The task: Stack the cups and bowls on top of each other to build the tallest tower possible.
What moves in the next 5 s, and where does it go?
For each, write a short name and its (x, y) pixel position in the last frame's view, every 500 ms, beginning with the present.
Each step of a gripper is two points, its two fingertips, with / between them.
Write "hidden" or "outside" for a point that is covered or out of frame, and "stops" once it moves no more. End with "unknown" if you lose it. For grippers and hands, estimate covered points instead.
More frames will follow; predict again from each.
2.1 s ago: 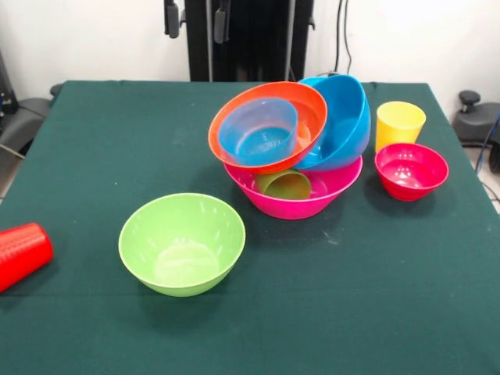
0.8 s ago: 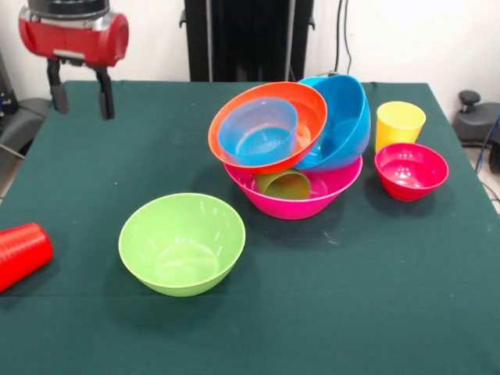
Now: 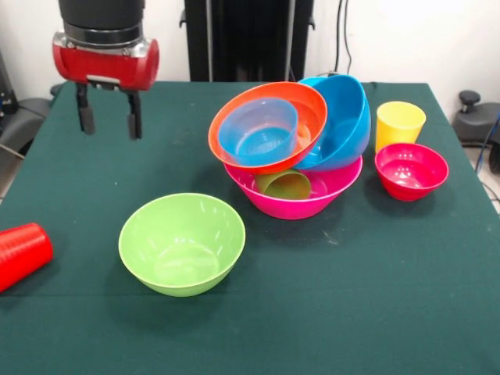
light green bowl: (182, 245) (182, 245) (182, 245) (183, 243) (187, 238) (193, 232) (190, 236) (189, 237) stops
gripper: (135, 140)/(101, 136) (141, 201)/(104, 196) (133, 265)/(96, 258) (133, 287)/(100, 281) (148, 283)/(115, 278) (157, 264)/(124, 260) (160, 252)/(125, 249) (156, 250)/(122, 247) (160, 252)/(126, 249) (149, 259)/(115, 256) (149, 273)/(116, 271)

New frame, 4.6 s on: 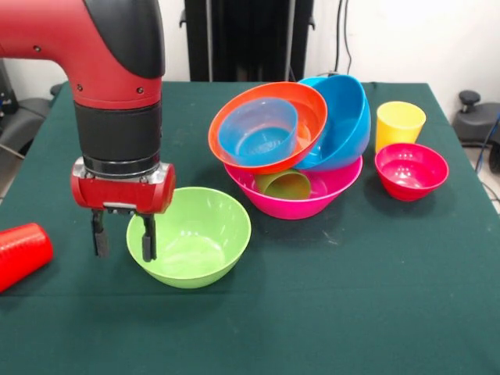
light green bowl: (189, 237) (185, 238) (177, 246) (182, 254) (192, 232) (220, 172) (257, 122) (267, 93) (262, 84) (260, 82) (265, 79)
gripper: (148, 260)/(114, 257) (150, 274)/(117, 272) (143, 278)/(123, 277) (135, 272)/(129, 272) (139, 230)/(139, 230) (156, 180)/(156, 180) (202, 120)/(202, 120) (210, 89)/(210, 89) (212, 87)/(212, 87) (211, 81)/(211, 81) (221, 75)/(221, 75)

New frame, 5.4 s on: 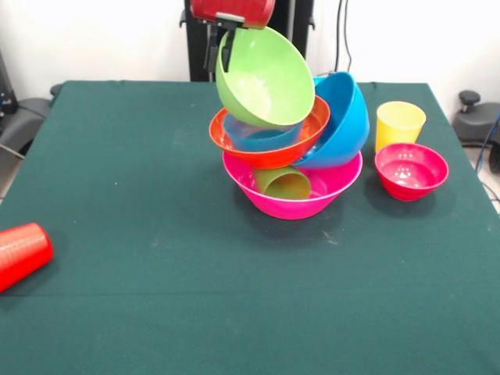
light green bowl: (265, 77) (263, 66) (255, 61) (249, 67) (257, 80) (166, 172) (187, 202) (174, 208) stops
gripper: (220, 72)/(220, 72) (217, 62)/(217, 62) (206, 48)/(206, 48) (222, 49)/(190, 41) (228, 48)/(192, 39) (228, 48)/(192, 38) (255, 49)/(219, 40) (273, 64)/(240, 56) (187, 100)/(151, 95) (99, 113)/(70, 109) (134, 129)/(103, 126)

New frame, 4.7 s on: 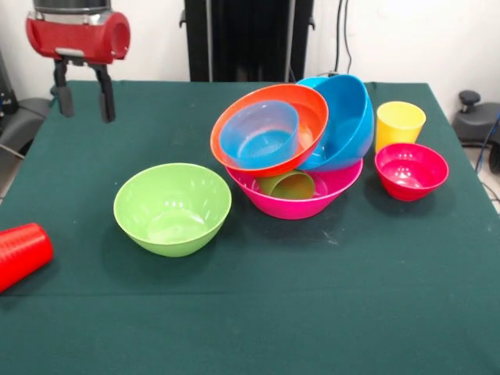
gripper: (102, 118)/(73, 114) (146, 132)/(115, 129) (180, 149)/(148, 148) (185, 179)/(154, 178) (184, 209)/(154, 208) (173, 211)/(142, 210) (136, 189)/(101, 186) (113, 187)/(78, 184) (106, 205)/(76, 202) (117, 213)/(87, 211) (161, 202)/(129, 202)

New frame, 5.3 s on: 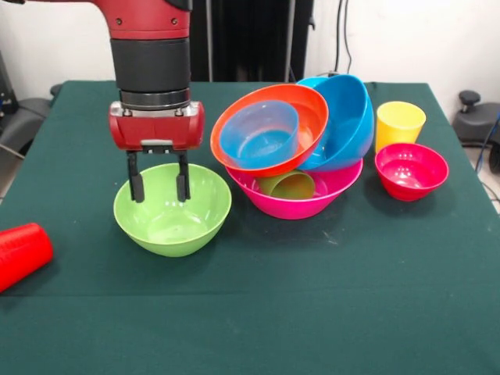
light green bowl: (173, 209) (173, 209) (173, 209) (173, 209) (157, 173) (150, 174) (136, 178) (139, 185) (159, 207) (157, 202) (163, 205)
gripper: (181, 199)/(148, 200) (160, 208)/(126, 209) (137, 208)/(104, 208) (142, 197)/(113, 196) (149, 200)/(123, 199) (133, 205)/(122, 204) (120, 204)/(120, 204) (113, 163)/(113, 163) (102, 135)/(102, 135) (119, 138)/(91, 134) (124, 140)/(95, 137)

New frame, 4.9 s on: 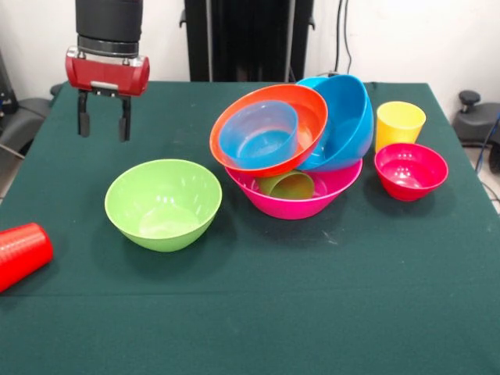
light green bowl: (163, 205) (163, 205) (163, 205) (163, 205) (163, 205) (163, 205) (163, 205) (161, 201) (149, 185) (143, 186) (157, 199)
gripper: (123, 140)/(94, 137) (125, 141)/(96, 137) (129, 143)/(100, 139) (138, 146)/(109, 142) (142, 155)/(110, 151) (137, 160)/(105, 156) (134, 173)/(103, 170) (143, 190)/(114, 188) (155, 198)/(127, 196) (159, 199)/(133, 198) (149, 194)/(121, 192)

